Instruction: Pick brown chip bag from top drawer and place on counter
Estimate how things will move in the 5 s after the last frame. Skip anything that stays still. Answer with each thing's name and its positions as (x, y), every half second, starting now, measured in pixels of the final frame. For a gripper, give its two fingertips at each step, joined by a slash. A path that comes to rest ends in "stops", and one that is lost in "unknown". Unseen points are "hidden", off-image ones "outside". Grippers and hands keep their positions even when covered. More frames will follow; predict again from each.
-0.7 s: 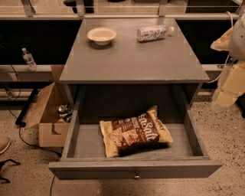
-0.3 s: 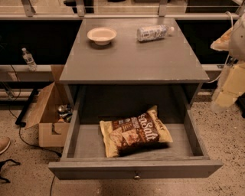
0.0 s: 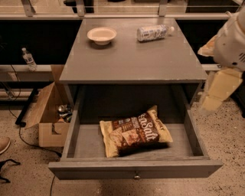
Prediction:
brown chip bag: (135, 132) (135, 132) (135, 132) (135, 132) (135, 132) (135, 132) (135, 132) (135, 132) (134, 133) (136, 132) (149, 119)
robot gripper: (204, 113)/(199, 52) (193, 116)/(189, 58) (183, 122)/(177, 68) (171, 131)/(163, 81) (159, 140)/(152, 94) (150, 144)/(144, 103) (145, 145)/(142, 109) (143, 146)/(141, 116) (141, 143)/(140, 122) (141, 137)/(142, 123) (154, 124)/(158, 109)

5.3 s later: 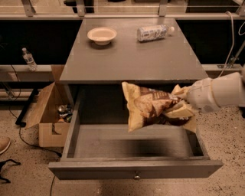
brown chip bag: (158, 108) (158, 98) (153, 80) (148, 62) (140, 52) (130, 47) (121, 43) (115, 44) (111, 47) stops
robot gripper: (165, 114)/(170, 98) (164, 105)/(170, 89) (158, 87)/(164, 71) (152, 68)/(158, 53) (143, 58)/(149, 44) (133, 52)/(139, 39) (124, 48)/(129, 35) (118, 48)/(123, 36) (113, 50)/(117, 38) (112, 50)/(117, 38) (111, 51)/(117, 36)

